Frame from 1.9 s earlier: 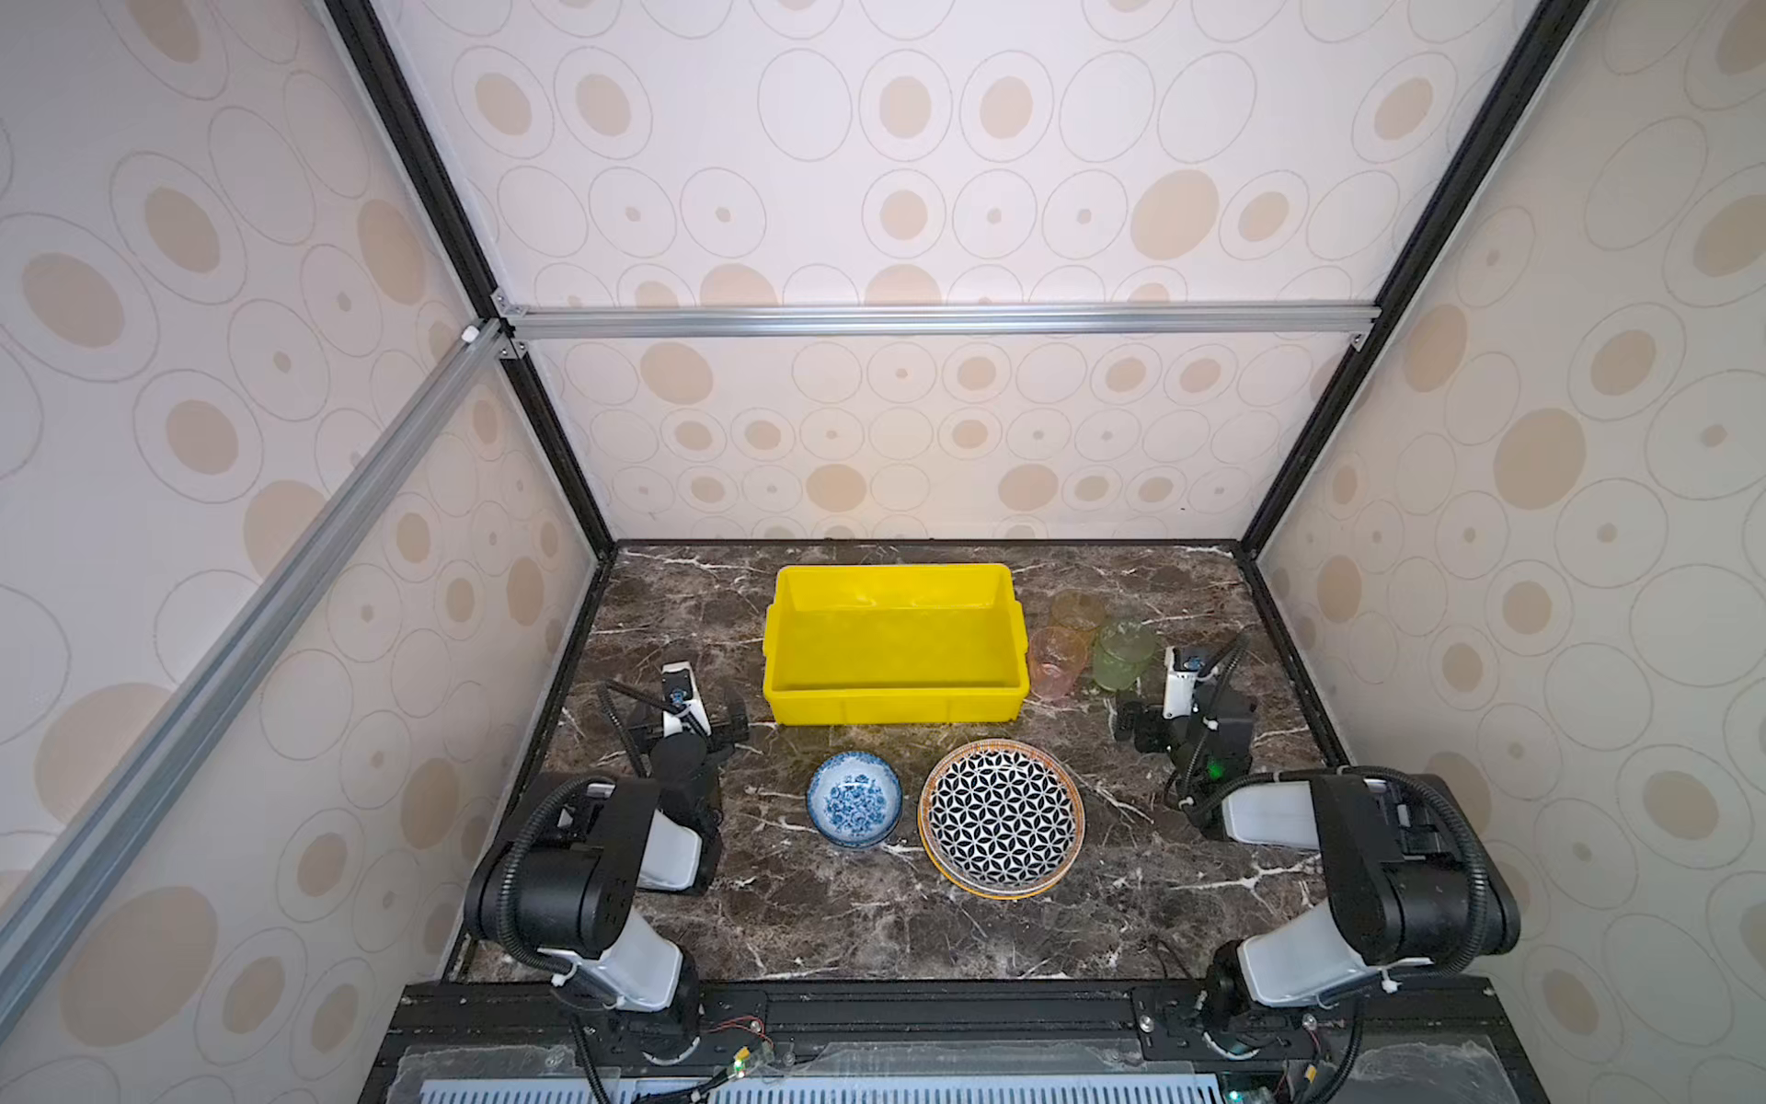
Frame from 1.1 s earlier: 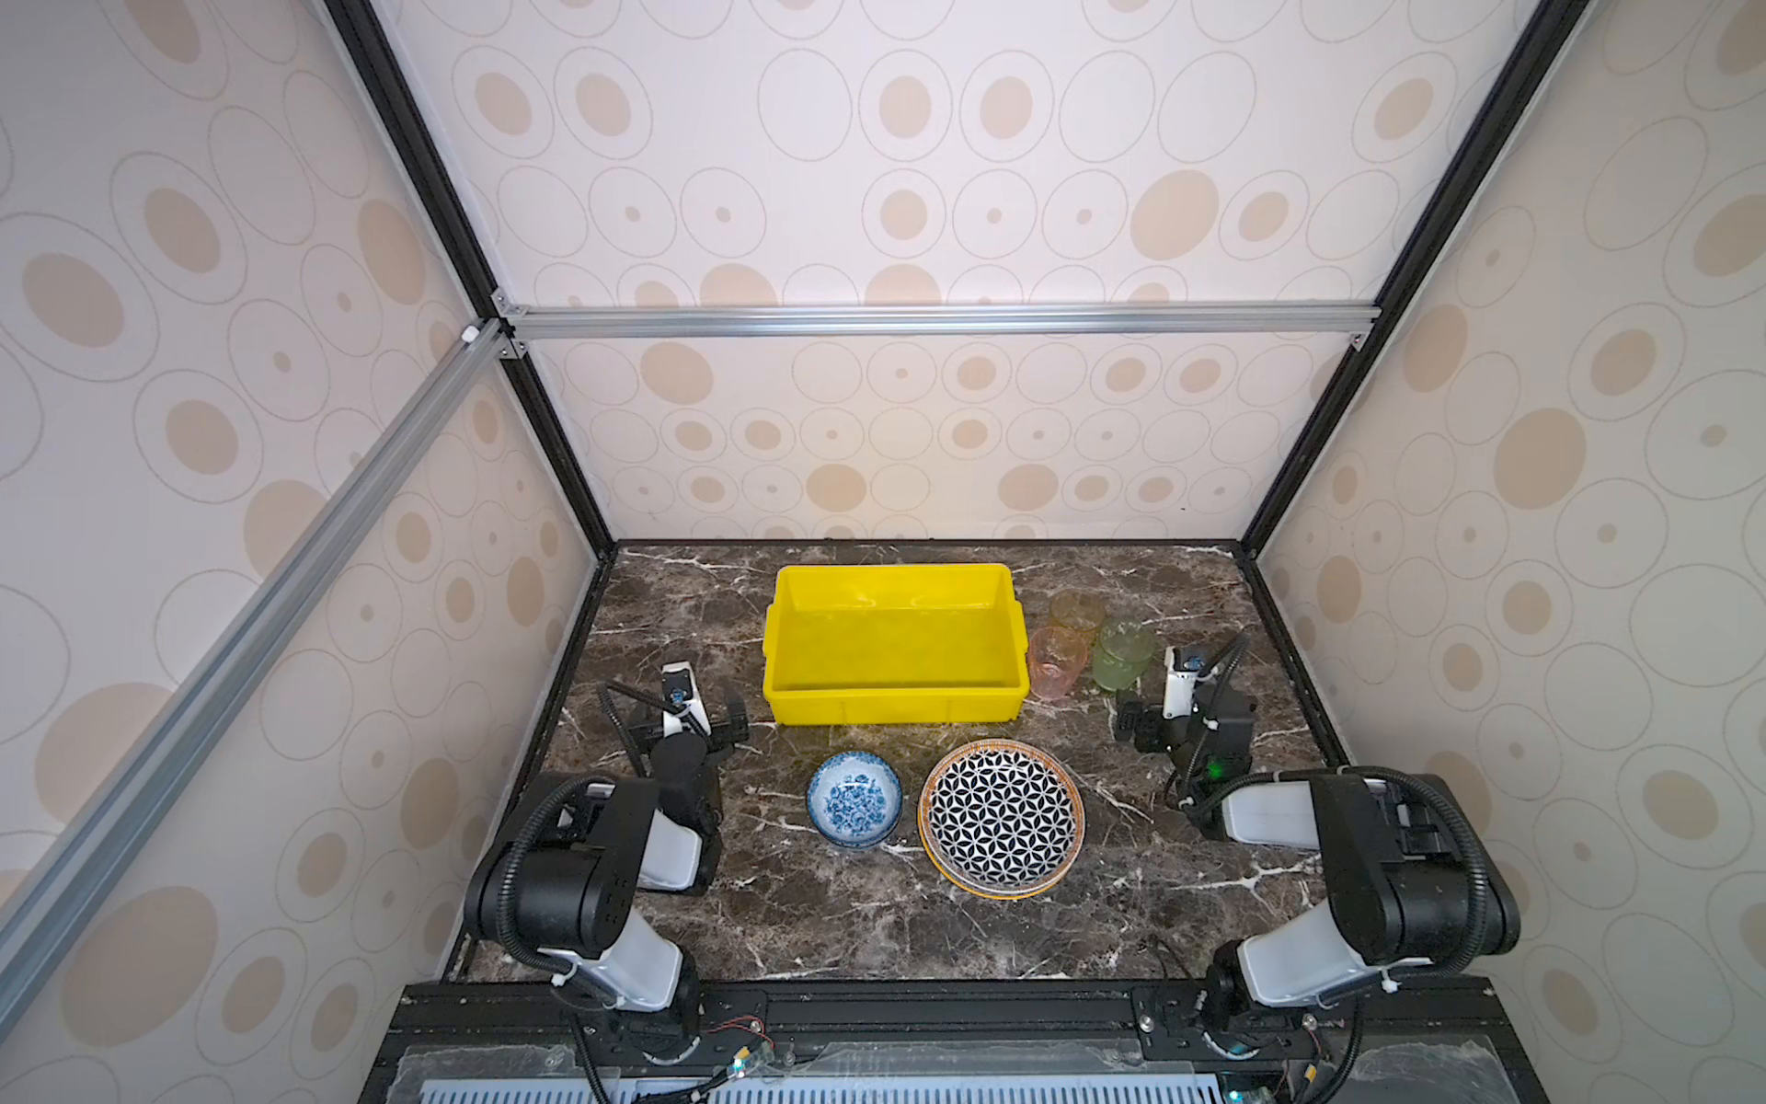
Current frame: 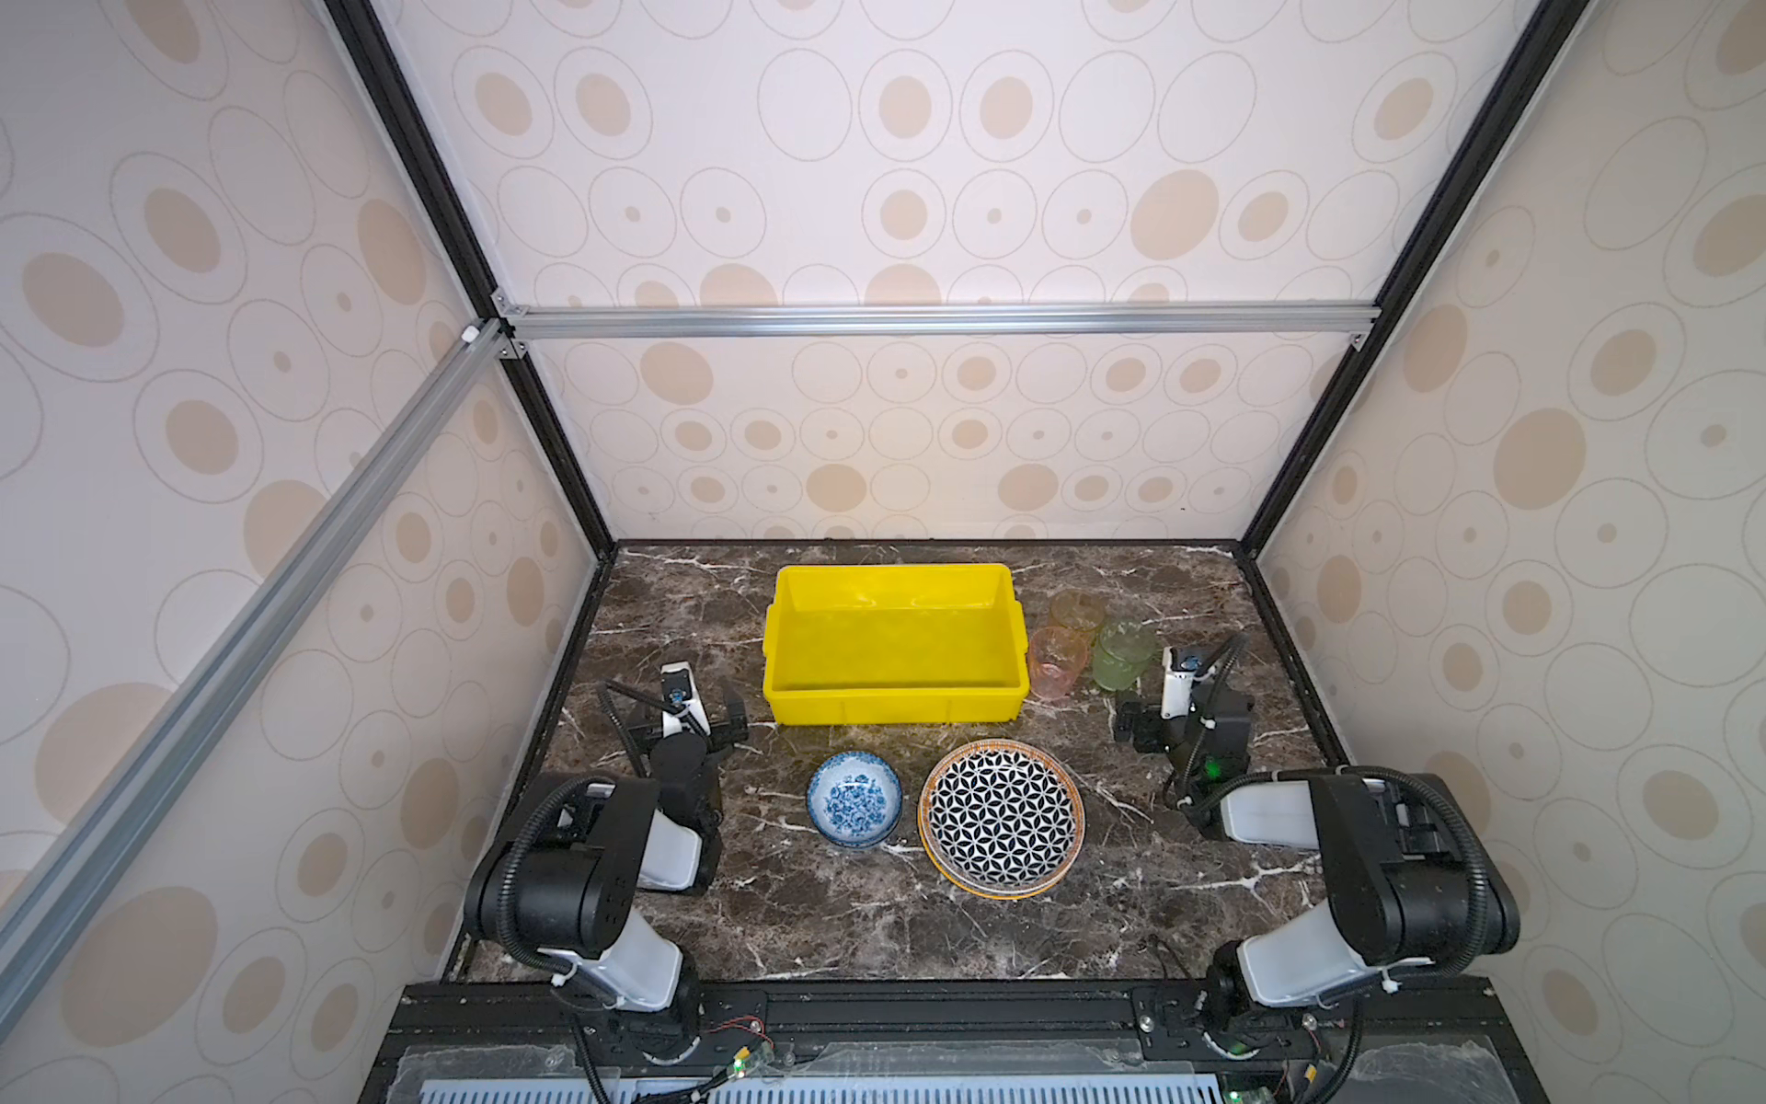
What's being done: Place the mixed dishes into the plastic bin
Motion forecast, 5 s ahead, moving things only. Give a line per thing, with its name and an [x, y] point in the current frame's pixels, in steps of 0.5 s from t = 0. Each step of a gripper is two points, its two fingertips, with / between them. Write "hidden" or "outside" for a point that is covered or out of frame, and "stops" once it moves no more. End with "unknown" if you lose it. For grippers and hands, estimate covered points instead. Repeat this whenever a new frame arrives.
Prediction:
robot's left gripper: [648, 694]/[720, 681] [645, 696]/[717, 682] [635, 653]/[709, 634] [641, 661]/[717, 638] [692, 653]/[768, 639] [779, 694]/[843, 689] [876, 708]/[934, 717] [904, 738]/[953, 750] [907, 755]/[955, 767] [912, 761]/[959, 774] [917, 768]/[963, 781]
robot's right gripper: [1121, 690]/[1186, 690] [1123, 685]/[1189, 684] [1131, 674]/[1199, 674] [1128, 643]/[1198, 648] [1115, 698]/[1181, 704] [1098, 725]/[1154, 733] [1069, 750]/[1116, 757] [1068, 766]/[1104, 772] [1071, 782]/[1091, 785] [1073, 794]/[1078, 795] [1072, 797]/[1072, 797]

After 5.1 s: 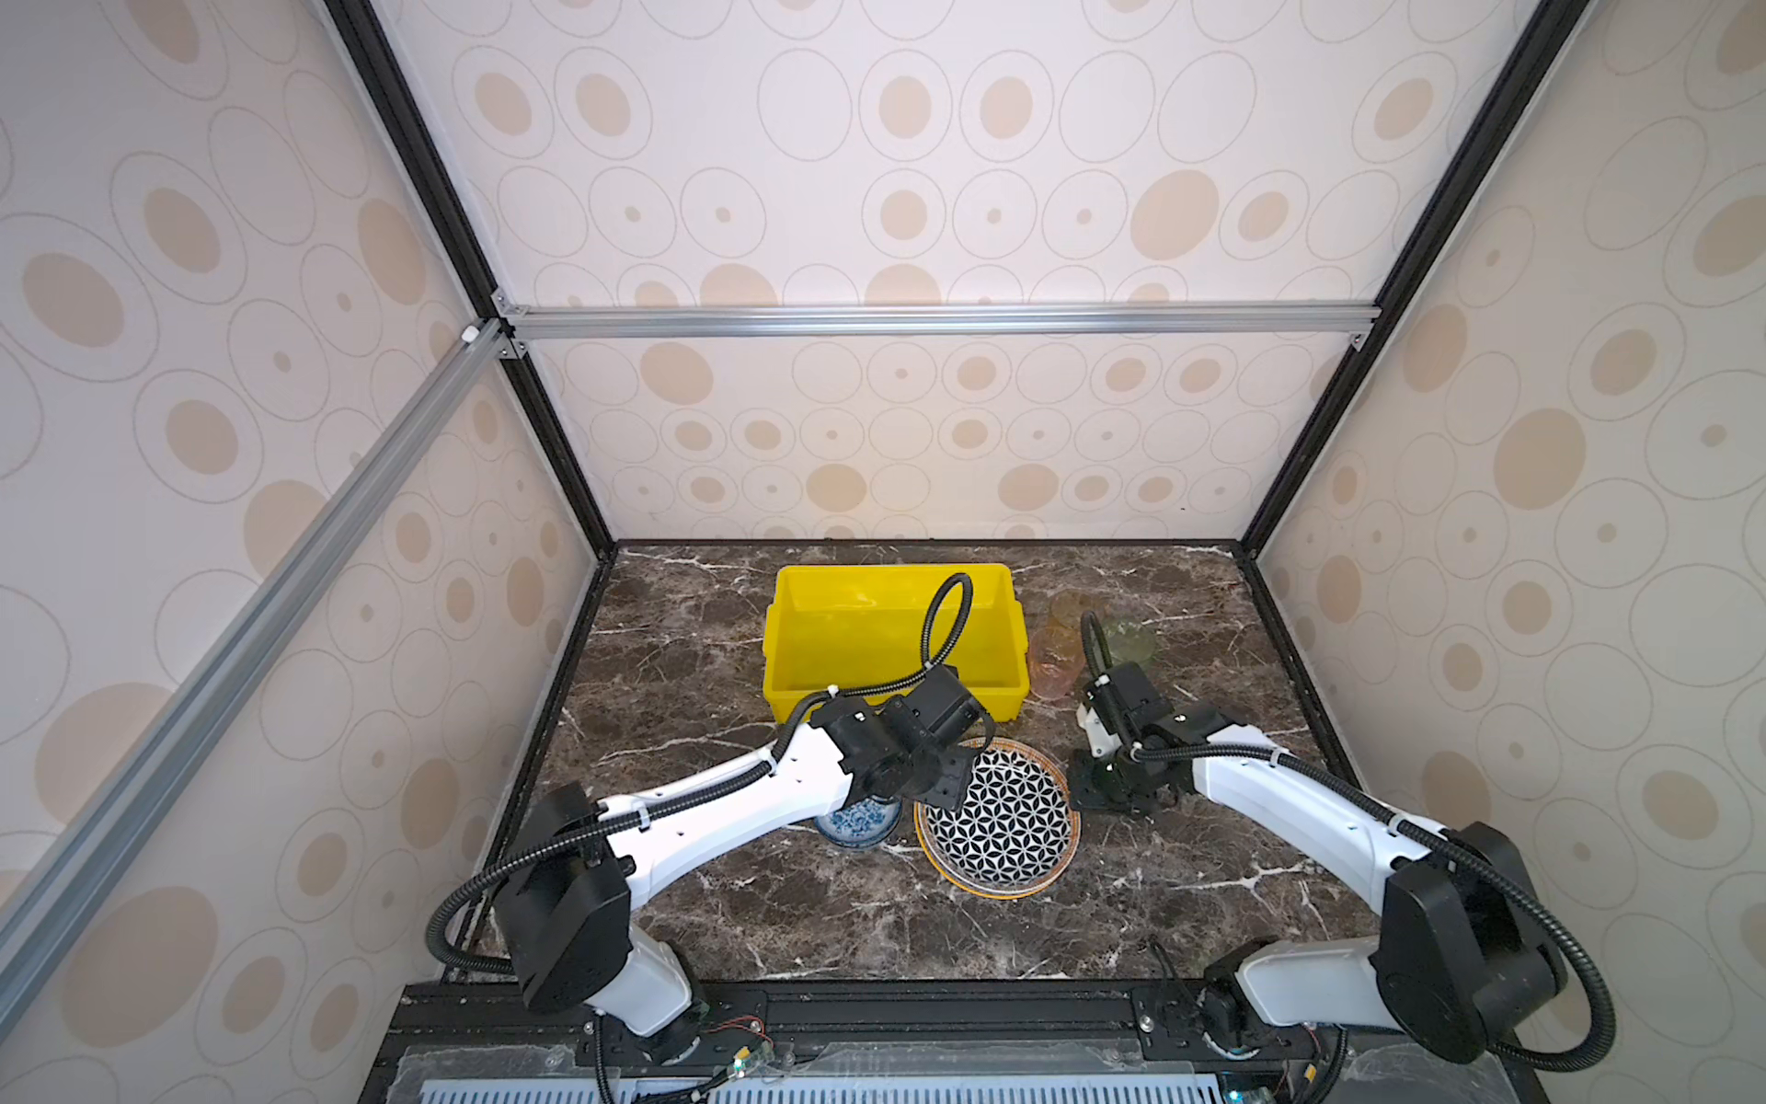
black and white patterned plate with orange rim: [999, 817] [996, 817] [993, 820] [993, 820] [993, 820] [992, 818] [988, 811] [987, 804] [985, 806] [972, 795] [963, 773]
robot's left gripper: [917, 769]/[963, 782] [924, 774]/[962, 784] [919, 771]/[957, 784] [921, 775]/[957, 788] [921, 777]/[952, 788] [917, 778]/[949, 789] [913, 777]/[941, 786] [940, 767]/[946, 768] [934, 768]/[939, 769] [911, 761]/[916, 763] [904, 738]/[908, 739]
robot's right gripper: [1071, 797]/[1072, 797] [1068, 796]/[1068, 796] [1062, 791]/[1062, 791] [1061, 792]/[1061, 792] [1060, 792]/[1060, 792] [1058, 790]/[1058, 790] [1054, 799]/[1054, 799] [1055, 810]/[1055, 810] [1056, 800]/[1064, 800] [1060, 760]/[1083, 761] [1070, 732]/[1098, 735]

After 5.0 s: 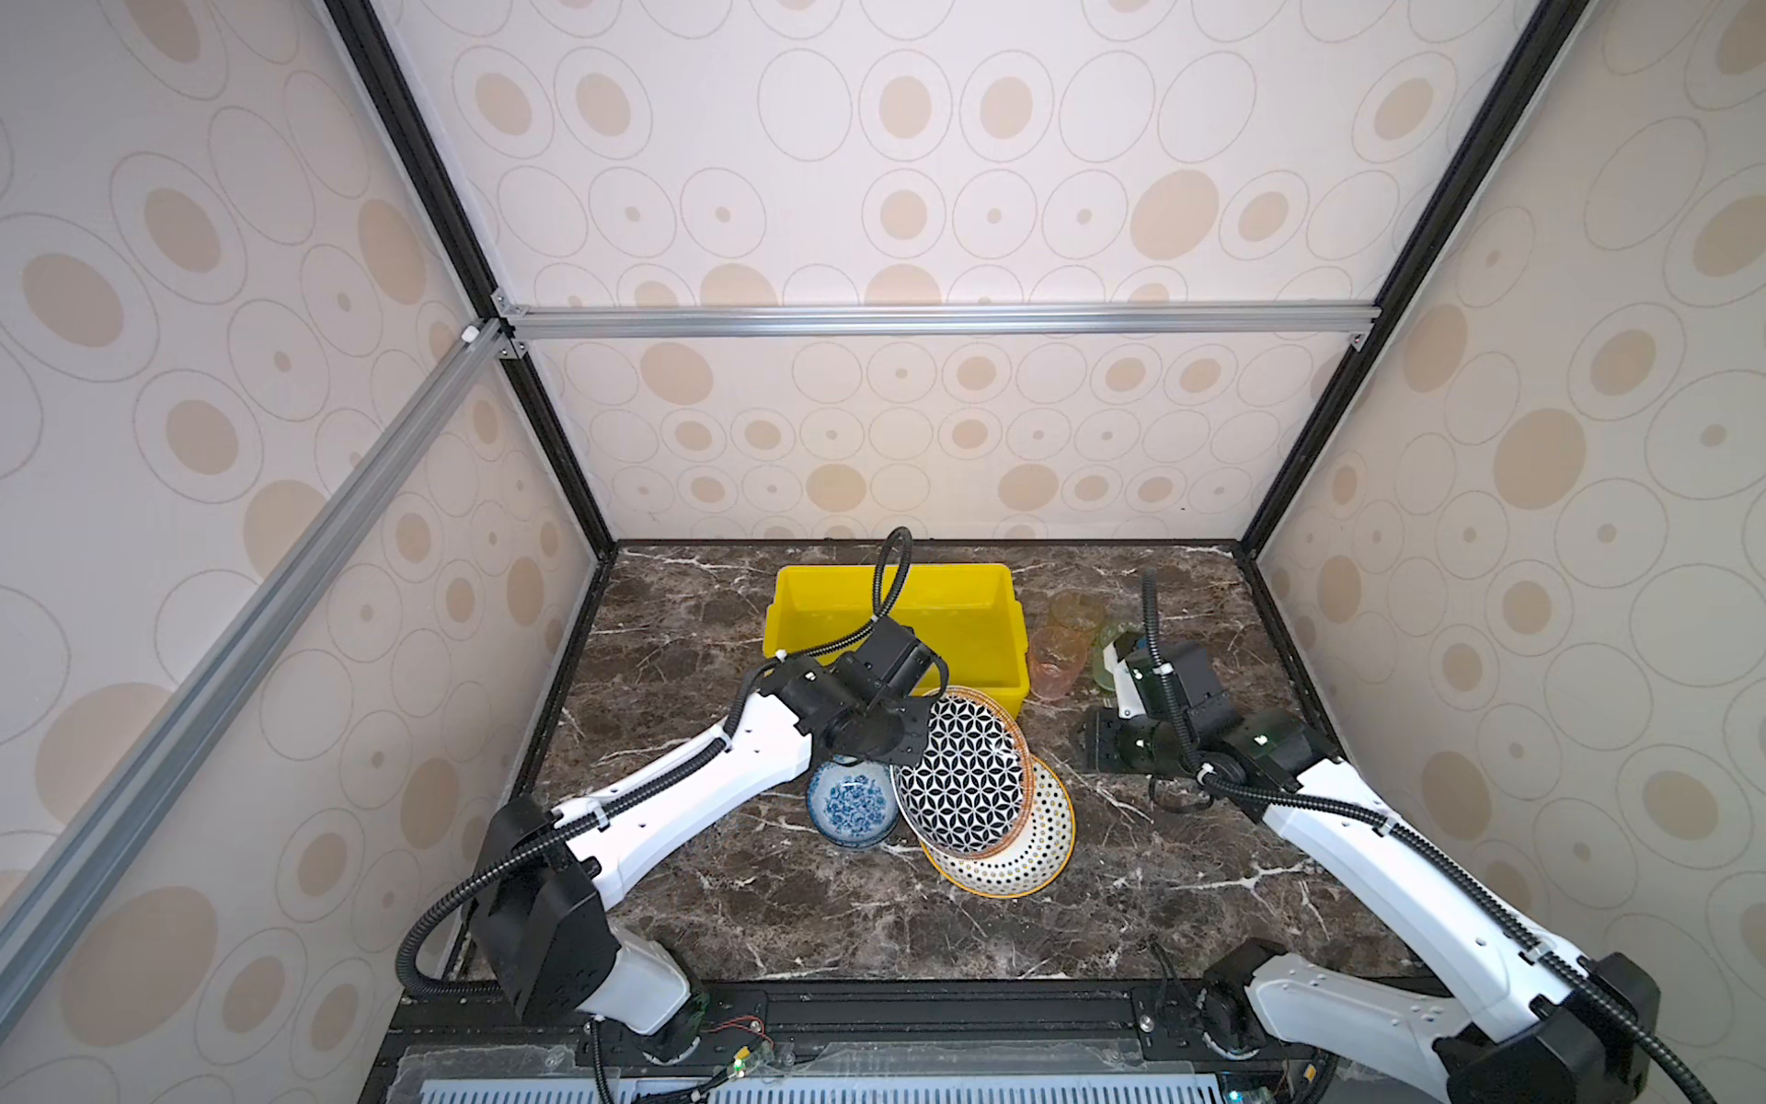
black and white patterned plate with orange rim: [963, 773] [955, 745] [933, 696] [921, 660] [909, 625] [904, 602] [905, 615] [905, 631] [907, 641] stops
robot's left gripper: [904, 738]/[908, 739] [891, 712]/[896, 712] [871, 670]/[875, 670] [857, 632]/[861, 632] [844, 604]/[848, 604] [845, 585]/[849, 584] [850, 595]/[853, 595] [855, 610]/[858, 610] [859, 626]/[863, 625] stops
robot's right gripper: [1070, 732]/[1098, 735] [1074, 714]/[1110, 717] [1078, 707]/[1116, 710] [1067, 695]/[1105, 699] [1049, 683]/[1086, 690] [1031, 660]/[1068, 666] [1026, 641]/[1063, 644] [1028, 644]/[1066, 646] [1033, 650]/[1071, 652] [1039, 655]/[1078, 658] [1045, 662]/[1084, 664]

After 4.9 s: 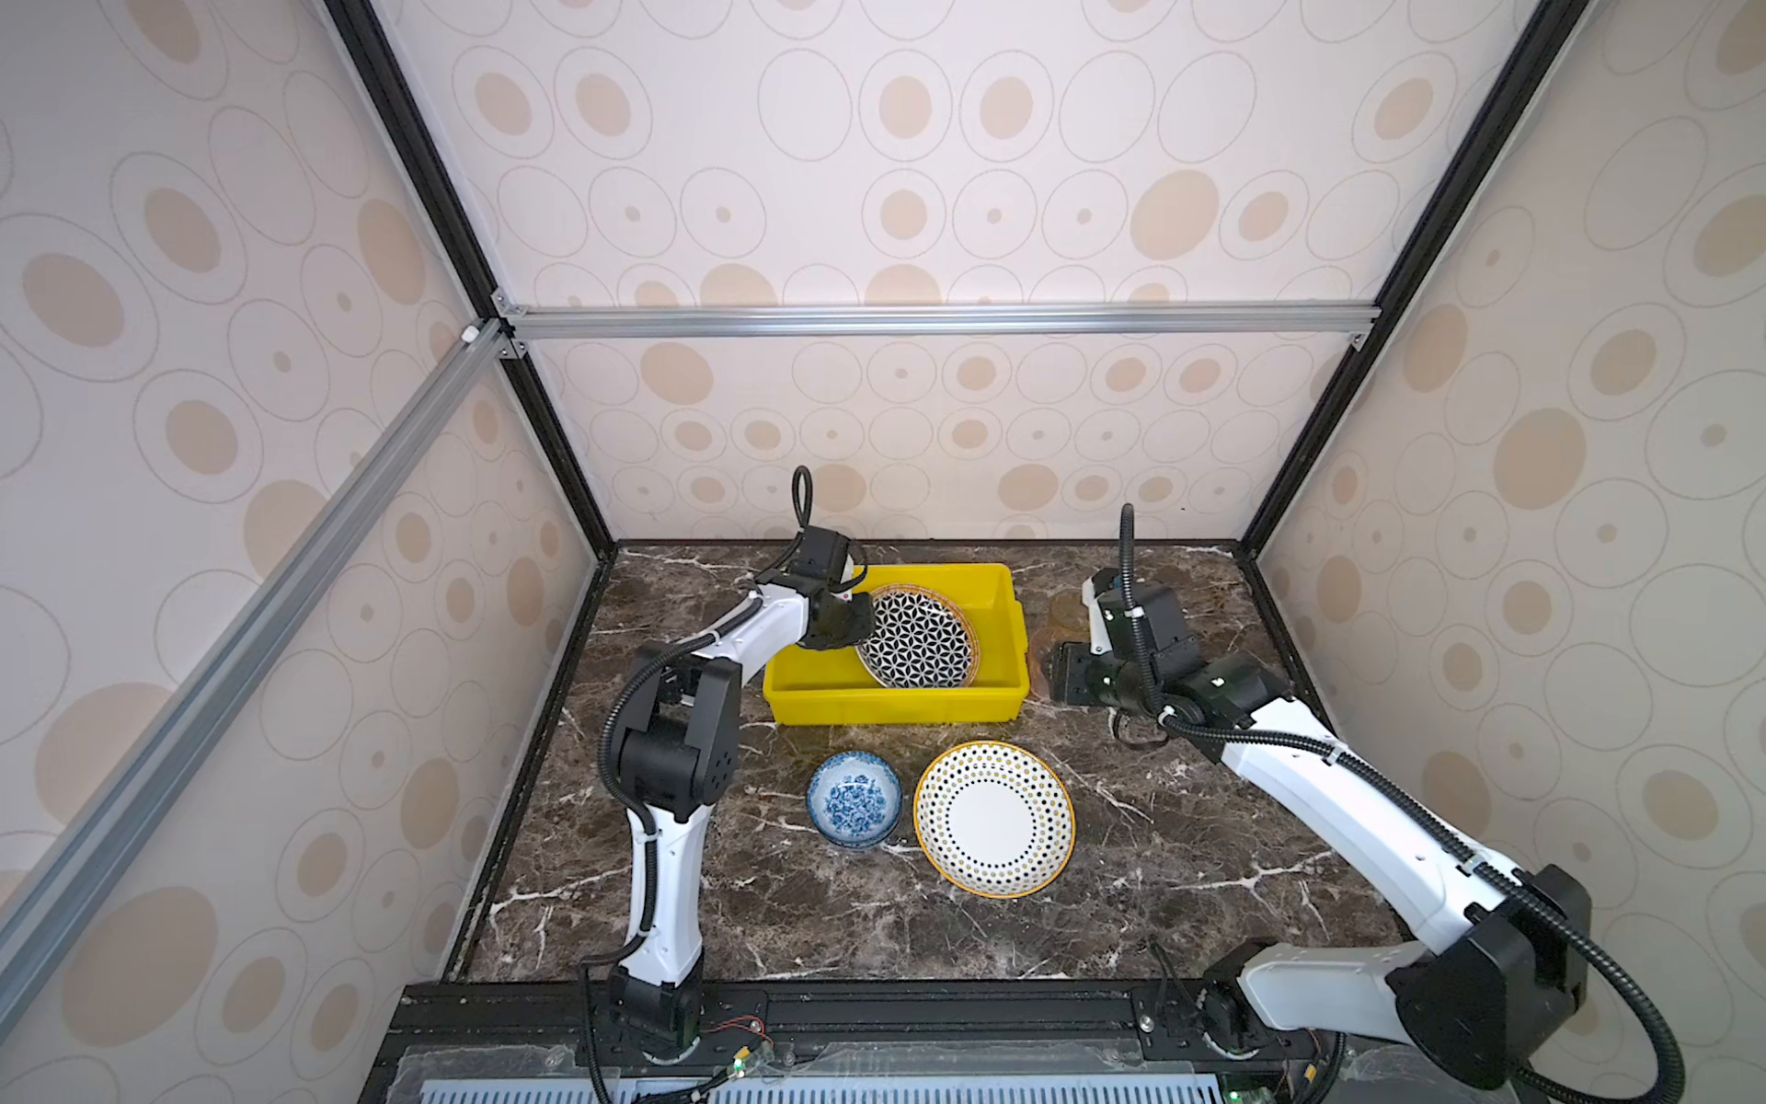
robot's left gripper: [864, 633]/[868, 633] [863, 639]/[868, 638] [860, 651]/[868, 649] [854, 657]/[865, 655] [848, 654]/[867, 651] [846, 639]/[868, 637] [855, 623]/[879, 624] [883, 632]/[906, 636] [903, 683]/[926, 689] [922, 728]/[942, 734] [935, 749]/[954, 756]
robot's right gripper: [1044, 660]/[1084, 662] [1047, 661]/[1087, 664] [1045, 662]/[1085, 665] [1046, 665]/[1087, 668] [1047, 680]/[1087, 682] [1045, 703]/[1084, 705] [1049, 729]/[1088, 731] [1061, 755]/[1099, 758] [1064, 773]/[1101, 777] [1063, 793]/[1096, 798] [1057, 799]/[1082, 803]

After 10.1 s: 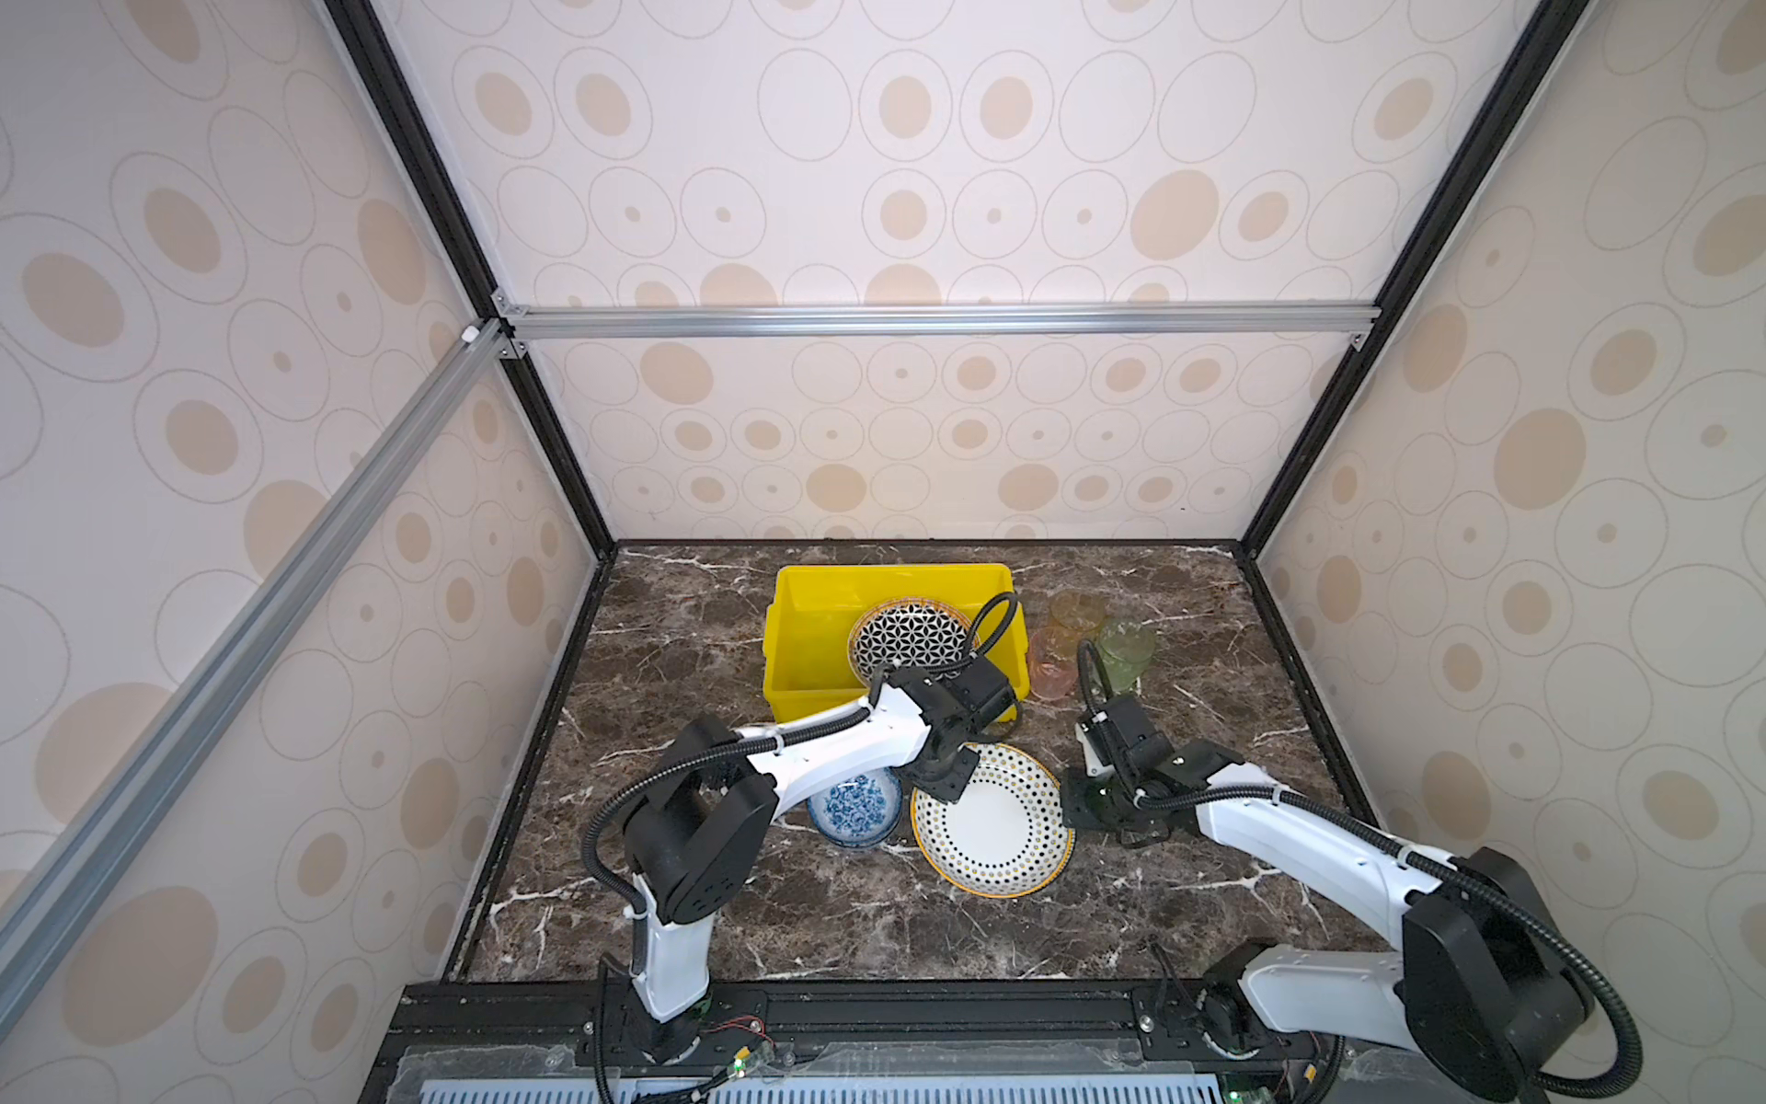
robot's left gripper: [918, 770]/[940, 783] [917, 774]/[936, 784] [916, 771]/[929, 777] [921, 774]/[933, 779] [921, 774]/[930, 778] [920, 775]/[928, 779] [920, 771]/[926, 774] [919, 769]/[925, 771] [919, 766]/[925, 768] [918, 746]/[923, 748] [920, 736]/[923, 737]

